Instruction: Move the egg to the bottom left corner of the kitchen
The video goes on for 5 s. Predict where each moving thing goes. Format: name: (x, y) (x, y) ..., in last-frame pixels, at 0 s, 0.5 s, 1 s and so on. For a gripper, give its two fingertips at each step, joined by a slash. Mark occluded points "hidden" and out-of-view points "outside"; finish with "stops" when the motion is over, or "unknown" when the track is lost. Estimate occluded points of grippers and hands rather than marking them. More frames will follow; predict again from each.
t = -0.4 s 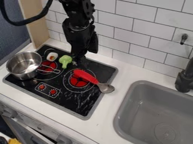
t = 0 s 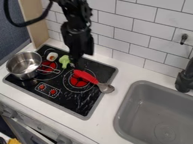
toy fried egg: (52, 57) (52, 57) (52, 57) (52, 56) (50, 56) (48, 53) (46, 47) (56, 66) (67, 85) (73, 102) (77, 110)
black robot gripper: (73, 67)/(81, 68) (63, 62)/(68, 61) (53, 58)/(56, 54) (51, 57)/(52, 54) (49, 58)/(51, 54) (46, 55)/(49, 51) (44, 49)/(47, 46) (52, 70)/(57, 65) (59, 90)/(66, 84) (65, 109)/(72, 101) (70, 116)/(77, 110)

